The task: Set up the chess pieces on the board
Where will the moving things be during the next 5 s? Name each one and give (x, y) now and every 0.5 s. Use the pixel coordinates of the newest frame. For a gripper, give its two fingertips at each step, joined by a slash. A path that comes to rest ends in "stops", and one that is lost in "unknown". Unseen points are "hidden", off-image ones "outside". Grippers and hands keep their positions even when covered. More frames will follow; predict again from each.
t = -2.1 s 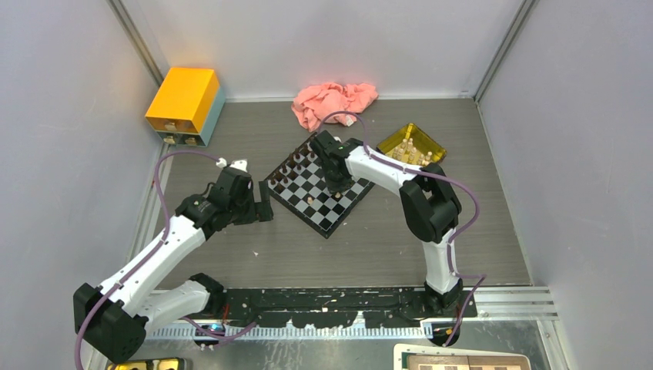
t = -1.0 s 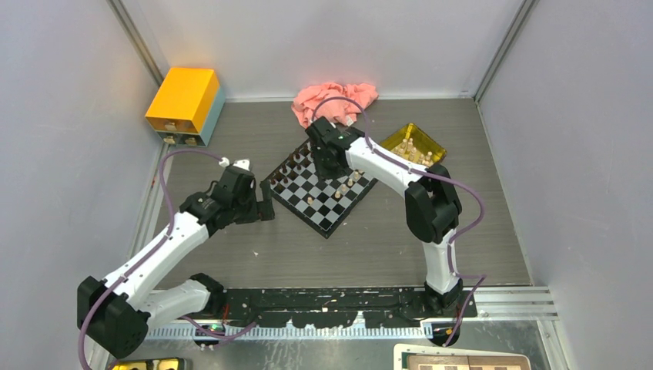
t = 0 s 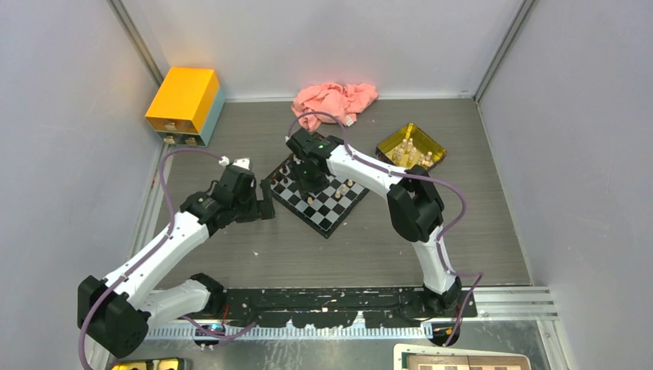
light wooden pawn: (310, 199) (310, 199) (310, 199) (315, 200) (324, 200) (329, 201) stops
robot's right gripper: (303, 198)/(314, 194) (303, 201)/(313, 198) (307, 200)/(309, 199) (311, 200)/(314, 199) (322, 200)/(325, 199) (328, 201)/(330, 200) (329, 200)/(332, 199) (326, 201)/(334, 199) (323, 182)/(331, 180) (379, 135)/(390, 137) (393, 139)/(405, 142)

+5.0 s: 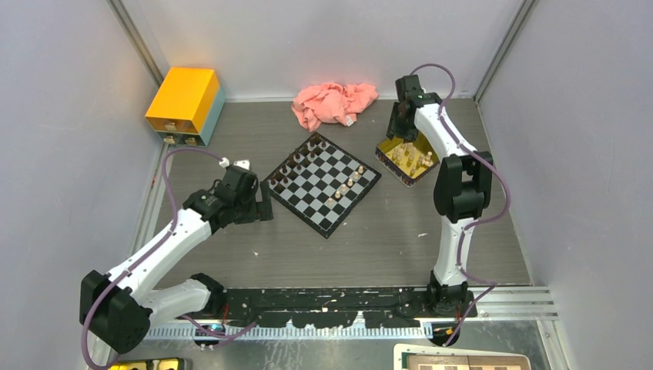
light wooden chess piece: (404, 150) (404, 150) (404, 150) (404, 150) (404, 150) (404, 150) (400, 153) (384, 166) (367, 179) (353, 190) (348, 196)
robot's right gripper: (393, 139)/(404, 142) (396, 144)/(407, 147) (396, 149)/(405, 152) (398, 149)/(406, 152) (400, 151)/(405, 153) (401, 151)/(405, 153) (401, 150)/(406, 152) (402, 143)/(406, 144) (371, 149)/(376, 149) (349, 188)/(354, 187) (346, 194)/(350, 193)

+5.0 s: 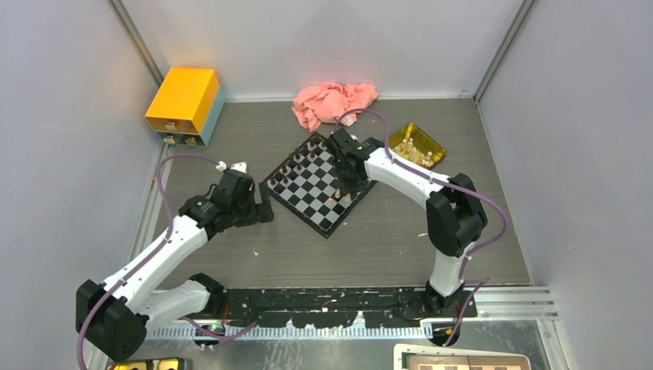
robot's right gripper: (346, 194)/(350, 193) (344, 197)/(348, 197) (342, 197)/(348, 195) (340, 190)/(348, 189) (379, 148)/(393, 150) (405, 145)/(418, 149) (408, 150)/(421, 154) (411, 147)/(421, 150) stops

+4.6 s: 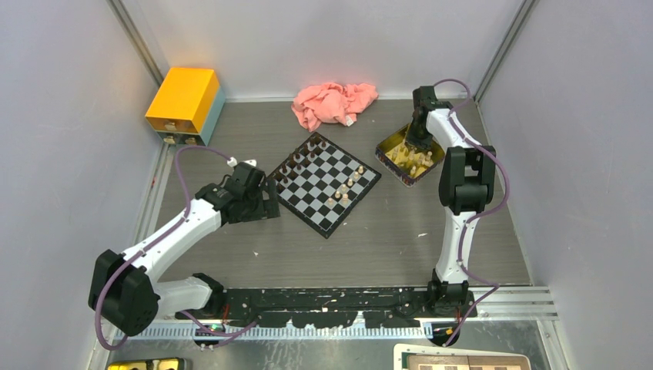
light wooden chess piece: (414, 153) (415, 145) (393, 156) (368, 174) (361, 187) (357, 189) (354, 191) stops
robot's right gripper: (412, 151)/(416, 152) (413, 145)/(418, 147) (398, 137)/(403, 138) (366, 174)/(371, 174) (359, 184)/(364, 184) (354, 186)/(359, 185) (352, 190)/(357, 189) stops

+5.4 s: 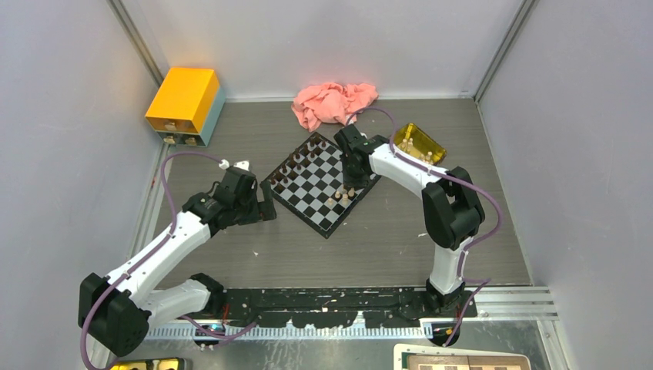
light wooden chess piece: hidden hidden hidden (396, 153) (396, 153) (396, 153) (396, 153) (395, 152) (386, 136) (360, 174) (344, 207)
robot's right gripper: (349, 190)/(354, 189) (349, 192)/(357, 191) (348, 173)/(360, 173) (383, 141)/(400, 146) (388, 146)/(404, 151) (391, 146)/(404, 150) (394, 149)/(398, 151) (395, 149)/(398, 150) (388, 131)/(391, 131) (350, 173)/(354, 173) (340, 208)/(343, 207)

